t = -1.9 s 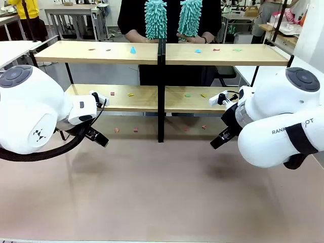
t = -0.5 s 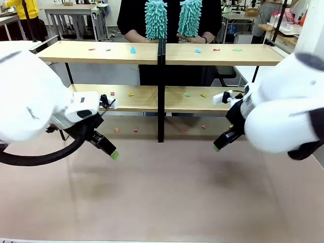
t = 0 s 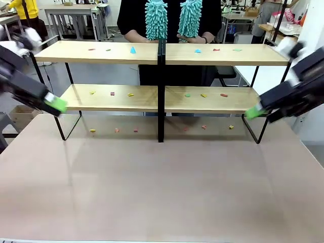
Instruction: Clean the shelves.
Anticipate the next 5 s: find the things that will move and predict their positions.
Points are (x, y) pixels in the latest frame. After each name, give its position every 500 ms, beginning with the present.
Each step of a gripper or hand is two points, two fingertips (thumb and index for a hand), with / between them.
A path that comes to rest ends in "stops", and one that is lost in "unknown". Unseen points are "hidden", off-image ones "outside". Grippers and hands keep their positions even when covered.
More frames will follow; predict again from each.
turquoise microfiber duster: (191, 8) (192, 9) (193, 9) (193, 10) (194, 6) (196, 2) (197, 0) (197, 0) (200, 0) (224, 1) (230, 12)
hand on the right: (185, 32)/(177, 35) (186, 32)/(178, 35) (186, 32)/(178, 35) (186, 32)/(179, 35) (188, 20)/(180, 22) (192, 6)/(185, 7) (195, 0)/(190, 0) (200, 0)/(195, 0) (201, 0)/(196, 0) (198, 0)/(206, 0) (197, 5)/(207, 6)
robot's left gripper: (75, 117)/(70, 120) (9, 70)/(2, 84) outside (9, 46)/outside (22, 46)/(0, 52) (29, 46)/(8, 51) (33, 41)/(11, 44) (34, 41)/(12, 44) (36, 46)/(14, 48) (34, 43)/(13, 45) (35, 43)/(13, 45)
robot's right gripper: (264, 124)/(244, 120) outside/(313, 64) outside/(313, 52) outside/(311, 50) outside/(317, 45) outside/(314, 44) outside/(318, 41) outside/(320, 39) outside/(321, 38) outside outside

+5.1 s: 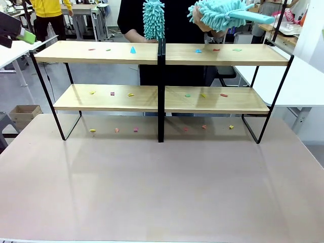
turquoise microfiber duster: (231, 15) (230, 16) (230, 17) (229, 16) (227, 15) (226, 13) (224, 12) stops
robot's left gripper: (35, 43)/(13, 45) (35, 43)/(13, 45) (25, 36)/(7, 34) (5, 60)/outside outside outside stops
robot's right gripper: outside outside outside outside outside outside outside outside outside outside/(316, 14) (281, 49)/(265, 24)

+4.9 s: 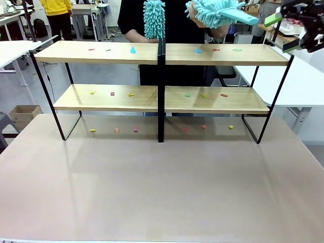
turquoise microfiber duster: (222, 13) (221, 11) (219, 9) (218, 8) (223, 8) (244, 10) (264, 11) (284, 13) (296, 14) (296, 14) (293, 13)
turquoise microfiber duster: (154, 11) (154, 11) (154, 12) (155, 12) (156, 15) (158, 25) (161, 36) (163, 47) (169, 60) (169, 67) (159, 44)
hand on the left: (153, 38)/(159, 42) (153, 38)/(159, 42) (153, 39)/(159, 42) (154, 39)/(159, 43) (155, 41)/(160, 45) (156, 47)/(159, 52) (157, 53)/(158, 59) (159, 59)/(157, 67) (159, 55)/(157, 63) (152, 42)/(151, 48) (143, 27)/(142, 33)
hand on the right: (193, 2)/(203, 4) (192, 1)/(202, 3) (191, 1)/(201, 2) (190, 1)/(201, 2) (190, 4)/(200, 6) (185, 20)/(190, 23) (180, 35)/(181, 41) (175, 51)/(172, 59) (171, 62)/(166, 72) (181, 80)/(179, 91) (200, 102)/(200, 113)
robot's right gripper: (280, 50)/(264, 26) (274, 26)/outside (237, 29)/outside (226, 15)/(226, 12) (225, 20)/(223, 7) (226, 17)/(225, 12) (293, 11)/(292, 5) outside outside outside outside

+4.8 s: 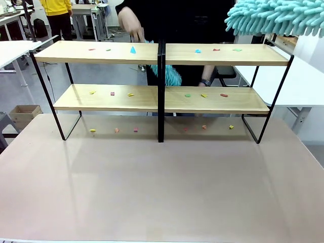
turquoise microfiber duster: (296, 14) (288, 12) (256, 7) (218, 0) (283, 14) (314, 44) (316, 47) (305, 38) (278, 21) (246, 16) (233, 32)
turquoise microfiber duster: (159, 62) (158, 18) (145, 19) (129, 31) (87, 28) (72, 28) (80, 18) (136, 53) (144, 98) hidden hidden
red paper scrap: (92, 49) (92, 49) (92, 49) (92, 49) hidden hidden (67, 131) stops
blue triangular paper scrap: (133, 50) (133, 50) (127, 50) (119, 50) hidden hidden (53, 123) stops
hand on the left: (143, 39)/(142, 45) (143, 9)/(141, 16) (136, 7)/(138, 13) (127, 13)/(136, 17) (101, 12)/(108, 20) (89, 13)/(96, 21) (96, 9)/(102, 17) (125, 33)/(124, 40) (138, 83)/(134, 90) (136, 106)/(136, 111) (143, 92)/(142, 97)
hand on the right: (198, 104)/(198, 115) (203, 99)/(203, 109) (201, 99)/(202, 108) (198, 101)/(199, 110) (197, 101)/(198, 110) (197, 101)/(198, 110) (196, 101)/(197, 110) (194, 101)/(195, 110) (190, 100)/(191, 109) (190, 107)/(190, 114) (192, 106)/(192, 113)
robot's right gripper: outside outside outside outside outside outside outside outside outside/(323, 27) (268, 27)/(265, 23) (230, 61)/(227, 59)

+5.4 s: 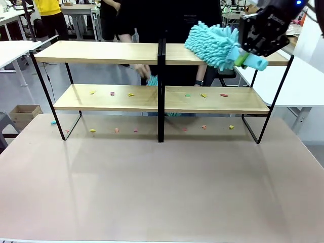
turquoise microfiber duster: (225, 50) (240, 42) (255, 34) (270, 26) (285, 19) (300, 11) (315, 3) (309, 9) (310, 65) (319, 106) (321, 116)
turquoise microfiber duster: (160, 91) (157, 93) (154, 96) (151, 98) (148, 100) (145, 102) (141, 104) hidden (138, 105) (136, 89) (135, 68)
green paper scrap: (188, 95) (196, 100) (204, 104) (213, 109) (221, 114) (229, 118) (238, 123) (241, 125) stops
yellow paper scrap: (204, 96) (212, 101) (221, 107) (229, 113) (238, 118) (247, 124) (255, 130) (259, 132) stops
red paper scrap: (224, 95) (227, 99) (230, 103) (233, 107) (236, 110) (239, 114) (242, 118) stops
hand on the left: (149, 75)/(147, 80) (147, 78)/(145, 84) (146, 82)/(143, 87) (144, 85)/(141, 91) (142, 88)/(139, 95) (140, 92)/(137, 98) (138, 95)/(135, 102) (136, 104)/(136, 110) (135, 101)/(134, 108) (132, 74)/(129, 81) (131, 43)/(127, 50)
robot's right gripper: (241, 68)/(237, 66) (291, 69)/(286, 67) outside outside outside outside outside outside outside outside outside

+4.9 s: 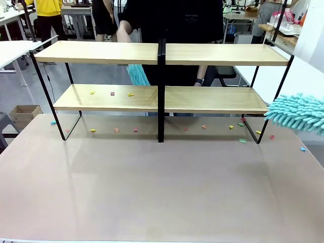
turquoise microfiber duster: (321, 116) (321, 116) (316, 114) (299, 161) (296, 164) (256, 154) (233, 155) (229, 148) (213, 144) (206, 143) (221, 144)
turquoise microfiber duster: (135, 68) (138, 64) (134, 72) (102, 72) (83, 72) (119, 65) (140, 89) (138, 104) hidden hidden (140, 104)
yellow paper scrap: (92, 93) (92, 93) (92, 93) (78, 92) (66, 120) (69, 120) stops
yellow paper scrap: (131, 95) (131, 95) (125, 95) hidden (53, 120) hidden hidden hidden hidden hidden hidden
hand on the left: (130, 44)/(127, 51) (133, 39)/(128, 43) (133, 45)/(137, 51) (114, 48)/(118, 55) (107, 50)/(111, 57) (114, 44)/(120, 49) (131, 69)/(128, 75) (135, 96)/(133, 103) (133, 109)/(136, 114) (135, 105)/(137, 112) (138, 91)/(136, 98)
hand on the right: (193, 101)/(194, 109) (195, 99)/(195, 108) (195, 99)/(196, 108) (193, 99)/(194, 108) (192, 100)/(193, 109) (190, 101)/(190, 110) (188, 102)/(189, 110) (188, 103)/(188, 111) (192, 108)/(191, 115) (192, 107)/(191, 114) (189, 102)/(189, 110)
robot's right gripper: outside outside outside outside outside (299, 172)/(297, 171) (259, 169)/(256, 168) (249, 161)/(246, 160) (230, 159)/(227, 158) (218, 163)/(215, 162) (237, 164)/(233, 163)

